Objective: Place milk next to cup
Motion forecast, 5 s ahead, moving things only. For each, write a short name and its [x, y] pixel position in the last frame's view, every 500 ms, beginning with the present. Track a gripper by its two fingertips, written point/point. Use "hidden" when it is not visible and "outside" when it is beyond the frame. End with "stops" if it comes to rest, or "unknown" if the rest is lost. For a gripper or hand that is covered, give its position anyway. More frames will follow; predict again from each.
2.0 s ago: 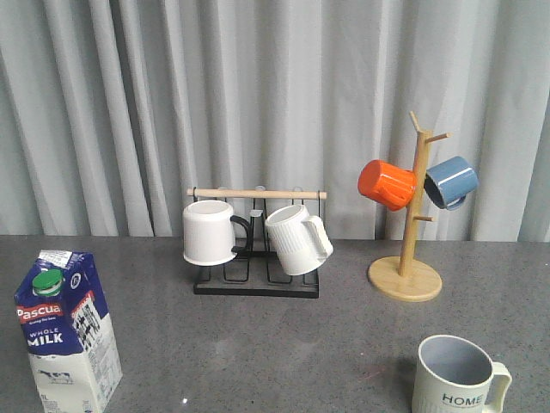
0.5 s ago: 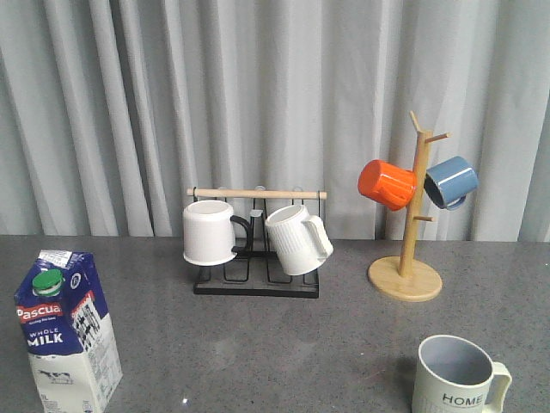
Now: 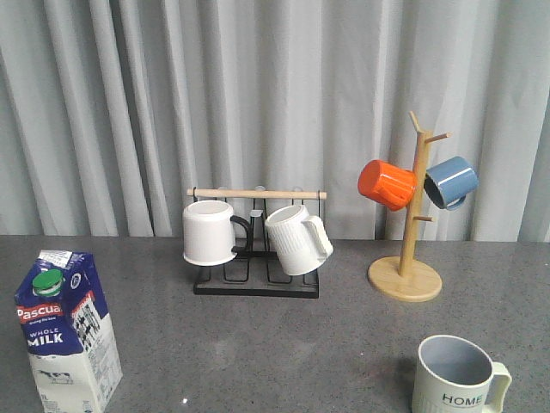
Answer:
white HOME mug: [458, 381] [458, 381] [458, 381] [458, 381] [458, 381] [458, 381] [458, 381] [456, 379] [440, 355] [373, 353] [324, 374]
robot's right gripper: outside outside outside outside outside outside [509, 411]/[544, 411] [494, 402]/[526, 403] [502, 384]/[505, 384] [377, 333]/[379, 332] [350, 387]/[363, 383]

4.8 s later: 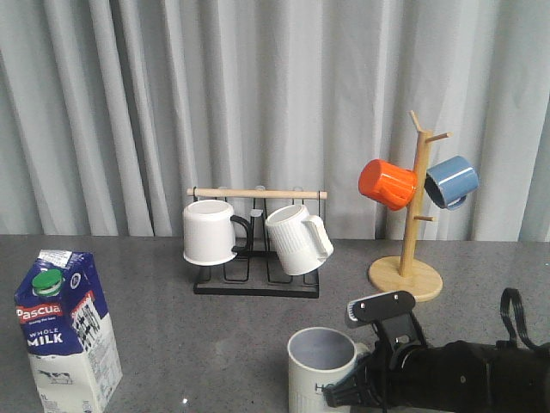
blue and white milk carton: [69, 336] [69, 336] [69, 336] [69, 336] [69, 336] [69, 336] [69, 336] [69, 336] [69, 336] [69, 336] [84, 330]
robot's left gripper: outside outside outside outside outside outside outside outside/[48, 232] [21, 269]/[72, 269] [37, 302]/[83, 302] [53, 302]/[80, 301]
robot's right gripper: [354, 379]/[358, 377] [347, 390]/[371, 382] [373, 400]/[397, 388] [504, 394]/[504, 394] outside outside outside outside outside stops

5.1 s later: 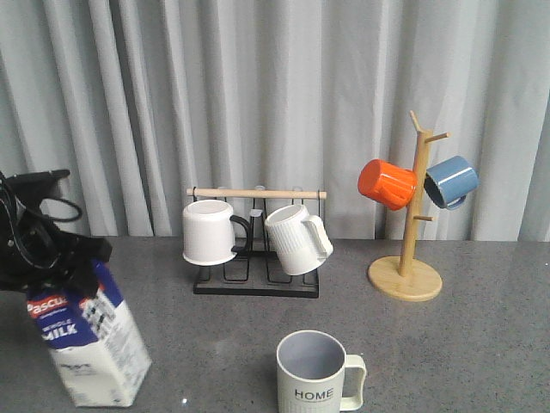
blue and white milk carton: [88, 329] [172, 230] [203, 285] [207, 327] [216, 336] [223, 336] stops
robot's left gripper: [63, 298]/[90, 296] [138, 202]/[159, 196] [180, 252]/[203, 254] [192, 288]/[216, 292] [201, 299]/[224, 303] [200, 298]/[234, 303] [187, 261]/[224, 266] [117, 189]/[121, 190] outside outside outside

